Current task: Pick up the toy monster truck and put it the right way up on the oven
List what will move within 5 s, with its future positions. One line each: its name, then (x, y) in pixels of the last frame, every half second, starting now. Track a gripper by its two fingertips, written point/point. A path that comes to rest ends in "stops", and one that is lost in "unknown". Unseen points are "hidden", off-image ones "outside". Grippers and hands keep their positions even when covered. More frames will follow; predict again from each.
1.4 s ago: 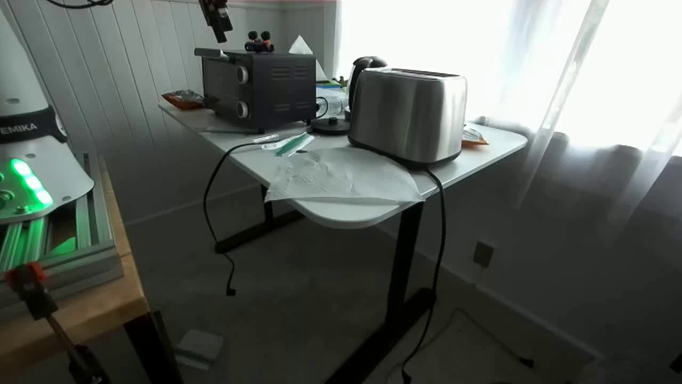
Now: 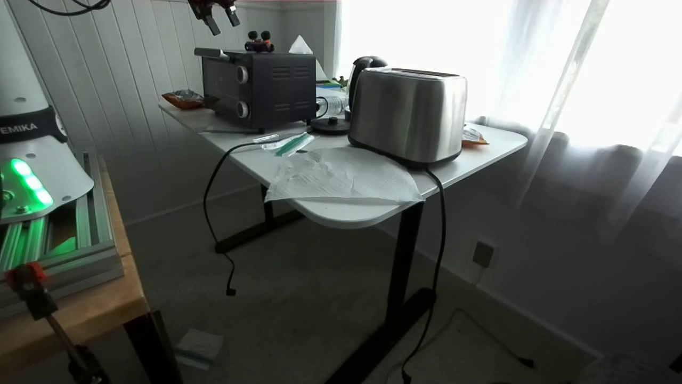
toy monster truck: (259, 43) (259, 43) (259, 43) (259, 43) (259, 43) (259, 43) (261, 42) (262, 39) (261, 33) (252, 23) (250, 20)
gripper: (236, 25)/(218, 34) (241, 27)/(221, 35) (257, 40)/(232, 45) (261, 49)/(235, 51) (266, 45)/(241, 47) (271, 46)/(246, 50) (274, 46)/(250, 50) (275, 45)/(256, 48) (281, 37)/(261, 44) (262, 21)/(242, 31) (260, 8)/(240, 21)

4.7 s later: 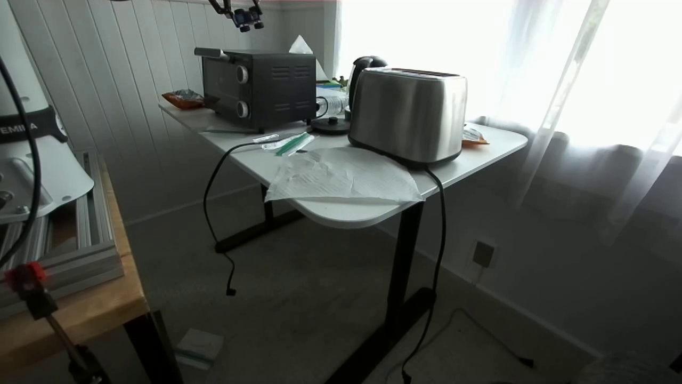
toy monster truck: (247, 19) (251, 20) (256, 25) (262, 30) (267, 35) (267, 39) (268, 42) (270, 44) stops
gripper: (260, 15)/(240, 26) (262, 11)/(243, 24) (271, 19)/(253, 31) (275, 23)/(257, 34) (278, 27)/(261, 36) (279, 34)/(262, 42) (279, 35)/(262, 42) (281, 27)/(260, 37) (284, 1)/(261, 14) outside/(252, 5) outside/(244, 4)

